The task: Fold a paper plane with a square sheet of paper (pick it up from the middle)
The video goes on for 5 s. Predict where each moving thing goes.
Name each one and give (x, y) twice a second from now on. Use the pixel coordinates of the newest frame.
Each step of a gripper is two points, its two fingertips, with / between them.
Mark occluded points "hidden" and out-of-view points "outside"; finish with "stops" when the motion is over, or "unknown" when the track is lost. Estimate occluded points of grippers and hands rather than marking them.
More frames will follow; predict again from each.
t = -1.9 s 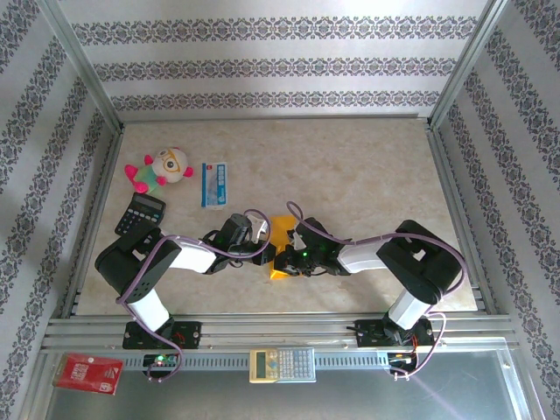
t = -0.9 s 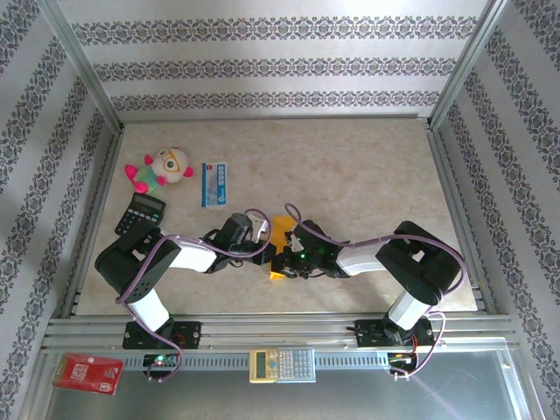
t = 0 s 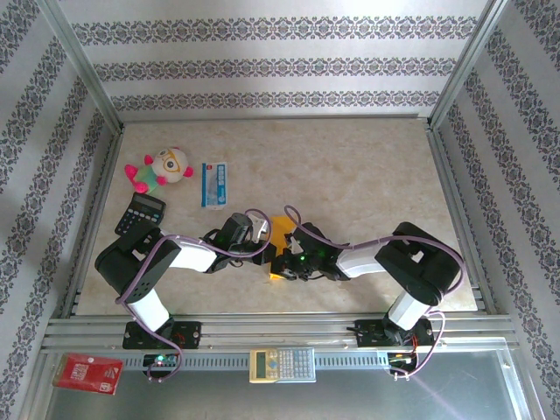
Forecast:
robot's right gripper: (270, 272)/(270, 272) (270, 273)/(270, 274) (271, 275)/(271, 275) (270, 275)/(270, 275) (271, 271)/(272, 271) (283, 250)/(283, 250) (283, 252)/(283, 252) (291, 247)/(291, 247) (284, 249)/(285, 249) stops

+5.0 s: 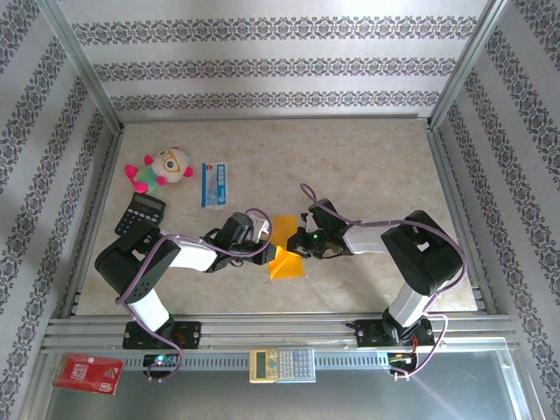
robot's left gripper: (276, 253)/(276, 253) (274, 252)/(276, 252) (266, 250)/(271, 251) (284, 260)/(285, 260) (284, 263)/(285, 263) (280, 265)/(281, 265) (278, 269)/(278, 270) (284, 267)/(284, 267) (281, 269)/(281, 269) (275, 275)/(276, 276) (273, 278)/(273, 278)

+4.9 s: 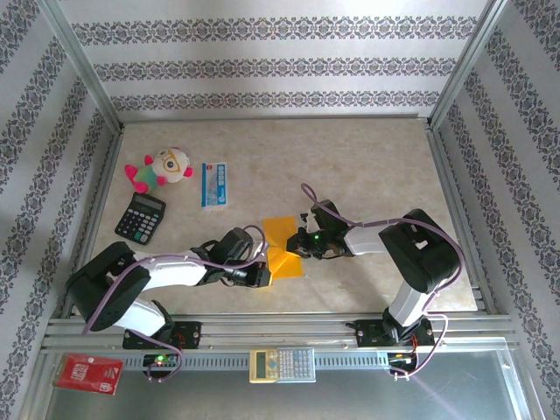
robot's left gripper: (270, 281)/(271, 281) (276, 272)/(276, 272) (275, 273)/(276, 273) (275, 273)/(276, 273) (275, 273)/(276, 273) (275, 273)/(276, 273) (276, 272)/(277, 272) (275, 271)/(277, 271) (278, 247)/(278, 247) stops
robot's right gripper: (286, 251)/(287, 251) (286, 251)/(286, 251) (287, 248)/(289, 250) (279, 259)/(279, 260) (279, 263)/(280, 263) (286, 256)/(286, 256) (293, 248)/(293, 248) (313, 229)/(314, 229) (302, 251)/(308, 252) (294, 269)/(302, 271) (295, 270)/(303, 272)

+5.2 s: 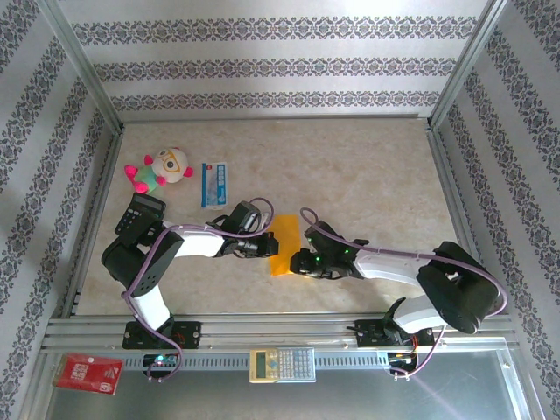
robot's left gripper: (278, 251)/(278, 251) (278, 251)/(278, 251) (278, 252)/(278, 252) (278, 252)/(278, 252) (278, 251)/(279, 251) (274, 234)/(283, 232) (241, 220)/(250, 216) (247, 231)/(255, 227) (270, 226)/(276, 222) (276, 231)/(283, 227) (277, 231)/(283, 228)
robot's right gripper: (293, 268)/(301, 270) (288, 263)/(298, 265) (288, 255)/(297, 257) (291, 263)/(297, 265) (298, 265)/(298, 265) (310, 251)/(310, 252) (301, 248)/(301, 248) (285, 269)/(286, 269) (279, 268)/(280, 267) stops

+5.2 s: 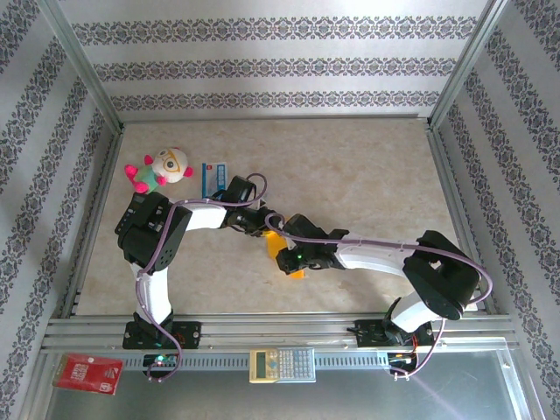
robot's left gripper: (277, 231)/(283, 228) (277, 232)/(283, 229) (277, 232)/(283, 229) (277, 232)/(283, 229) (277, 232)/(283, 229) (277, 232)/(283, 229) (277, 232)/(283, 229) (277, 232)/(283, 229) (277, 232)/(283, 229) (278, 230)/(284, 227) (268, 221)/(275, 218)
robot's right gripper: (280, 263)/(283, 262) (285, 253)/(287, 252) (288, 252)/(290, 252) stops

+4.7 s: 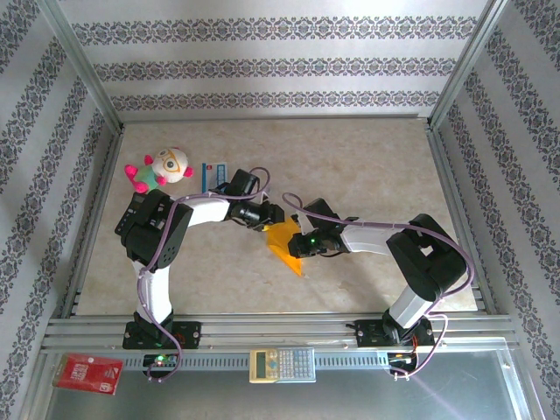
robot's left gripper: (278, 226)/(285, 223) (262, 227)/(268, 224) (272, 249)/(274, 248) (286, 259)/(286, 258) (289, 262)/(289, 262) (290, 261)/(290, 260) (290, 263)/(291, 262) (291, 265)/(292, 264) (291, 265)/(293, 265) (292, 266)/(293, 266) (283, 252)/(285, 251)
robot's right gripper: (290, 251)/(291, 251) (287, 246)/(287, 246) (284, 242)/(285, 243) stops

